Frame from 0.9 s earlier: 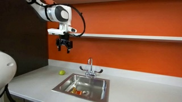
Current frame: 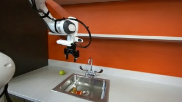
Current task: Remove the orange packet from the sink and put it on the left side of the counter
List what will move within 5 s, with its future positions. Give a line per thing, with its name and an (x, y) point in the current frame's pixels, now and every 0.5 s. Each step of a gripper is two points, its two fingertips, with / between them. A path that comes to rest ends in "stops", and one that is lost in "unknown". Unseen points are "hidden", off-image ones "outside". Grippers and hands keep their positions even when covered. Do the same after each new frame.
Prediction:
orange snack packet: (76, 92) (76, 92) (76, 92) (76, 92) (76, 92) (76, 92) (76, 93) (77, 92) (77, 92) (79, 88) (77, 80)
gripper: (75, 62)/(67, 59) (81, 73)/(73, 71) (81, 83)/(73, 80) (79, 88)/(72, 85) (77, 92)/(70, 89) (78, 94)/(71, 91) (78, 94)/(73, 91) (76, 93)/(75, 92) (77, 92)/(77, 91) (78, 86)/(78, 86) (77, 78)/(77, 78)

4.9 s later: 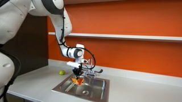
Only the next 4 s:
orange snack packet: (78, 81) (73, 75) (62, 74) (51, 75) (47, 81) (46, 83) stops
gripper: (77, 79)/(77, 79) (73, 73)/(73, 73) (62, 70)/(62, 70) (51, 73)/(50, 73) (46, 78)/(46, 78) (48, 80)/(44, 80) (52, 73)/(43, 72) (54, 66)/(45, 66) (60, 63)/(52, 62)

